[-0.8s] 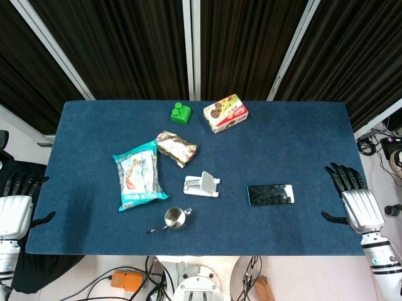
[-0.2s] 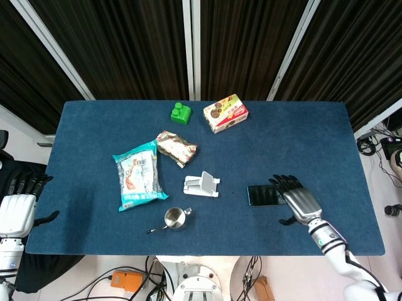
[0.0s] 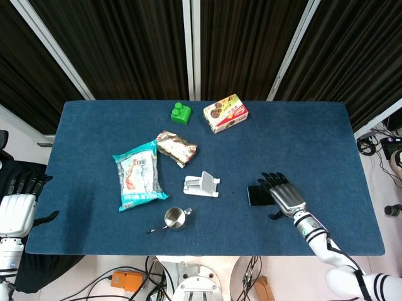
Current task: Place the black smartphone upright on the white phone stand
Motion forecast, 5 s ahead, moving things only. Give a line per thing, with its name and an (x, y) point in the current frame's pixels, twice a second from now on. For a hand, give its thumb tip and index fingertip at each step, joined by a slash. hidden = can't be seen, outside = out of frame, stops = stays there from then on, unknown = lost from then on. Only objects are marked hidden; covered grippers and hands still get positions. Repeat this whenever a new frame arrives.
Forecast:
black smartphone: (271, 195) (271, 195) (270, 195) (266, 189) (255, 185) (228, 180) (209, 176) (205, 176) stops
right robot hand: (269, 216)/(258, 180) (263, 209)/(255, 181) (262, 207)/(255, 183) (258, 200)/(254, 177) (247, 197)/(244, 172) (220, 192)/(220, 165) (201, 188)/(202, 160) (199, 188)/(199, 161) (198, 189)/(199, 162) (199, 190)/(199, 161) (209, 187)/(207, 156)

